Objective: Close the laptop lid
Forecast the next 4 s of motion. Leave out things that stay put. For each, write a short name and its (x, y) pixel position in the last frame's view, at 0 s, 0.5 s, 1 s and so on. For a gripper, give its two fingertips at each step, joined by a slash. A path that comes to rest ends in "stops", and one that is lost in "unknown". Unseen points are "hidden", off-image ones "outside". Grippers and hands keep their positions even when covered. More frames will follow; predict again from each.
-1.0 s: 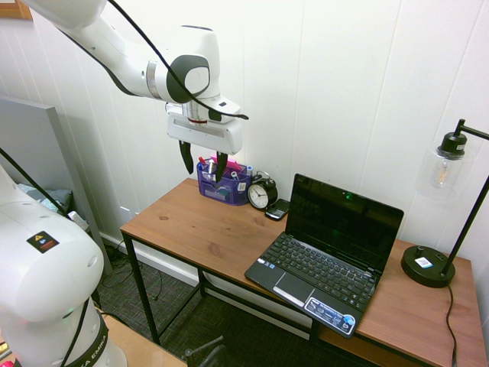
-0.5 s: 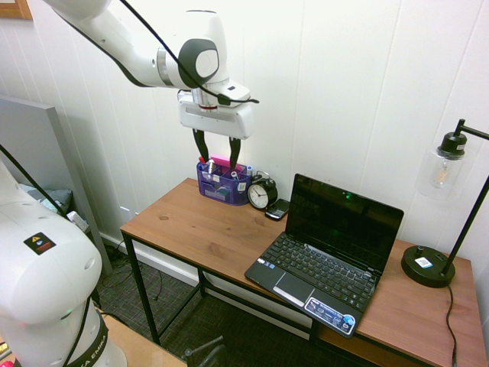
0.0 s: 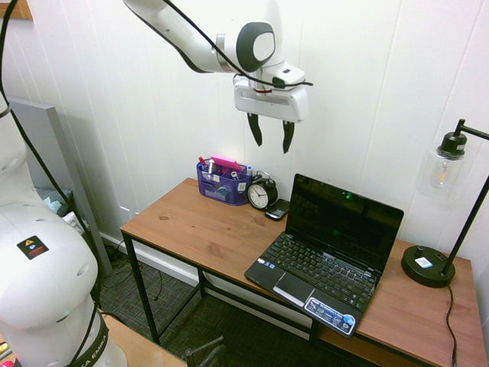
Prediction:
black laptop lid: (342, 222) (342, 222) (342, 222) (342, 222) (342, 222) (342, 222) (342, 223) (338, 228) (326, 240)
gripper: (285, 150)/(261, 143) (338, 156)/(314, 148) (358, 174)/(334, 163) (360, 192)/(337, 179) (355, 196)/(342, 188) (351, 195)/(346, 192) (347, 204)/(347, 204) (345, 210)/(345, 210) (332, 234)/(332, 234)

